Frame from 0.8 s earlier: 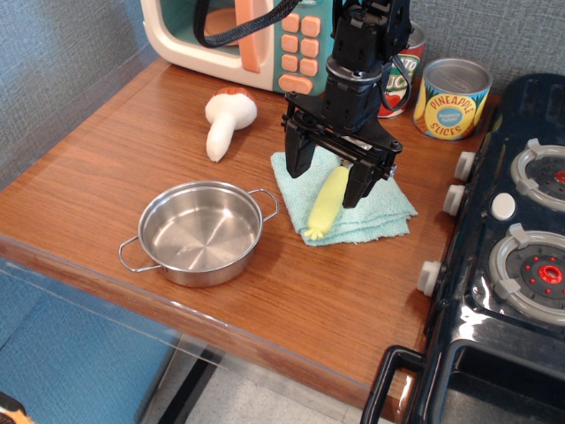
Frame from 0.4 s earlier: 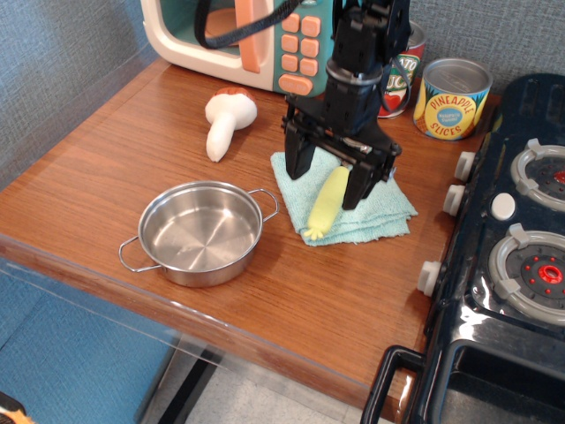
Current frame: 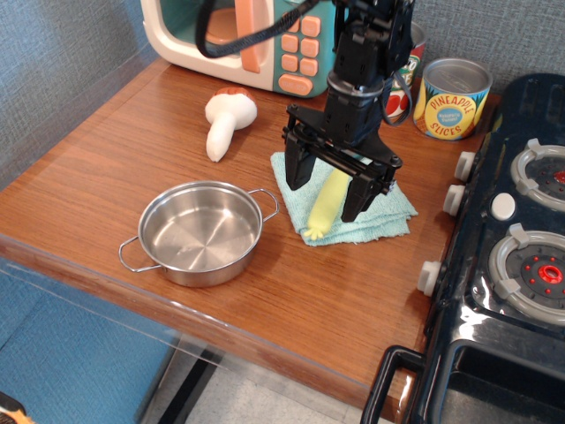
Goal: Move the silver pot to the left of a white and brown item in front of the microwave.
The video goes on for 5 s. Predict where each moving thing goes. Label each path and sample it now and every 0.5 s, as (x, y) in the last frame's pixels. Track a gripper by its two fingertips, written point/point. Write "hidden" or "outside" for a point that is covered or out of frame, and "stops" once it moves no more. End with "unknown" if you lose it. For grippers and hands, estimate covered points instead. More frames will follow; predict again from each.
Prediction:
silver pot: (200, 233) (200, 233) (187, 227) (181, 224) (181, 224) (183, 226) (178, 227) (154, 186) (114, 130) (96, 122) (96, 130)
black robot gripper: (297, 187)/(349, 220) (267, 232)/(318, 274) (233, 267)/(282, 311) (232, 254)/(281, 297) (210, 253)/(252, 292) (199, 258)/(236, 293) (202, 256)/(222, 279) (185, 204)/(199, 220) (149, 139)/(164, 154) (132, 130)/(146, 143) (132, 138)/(145, 151)

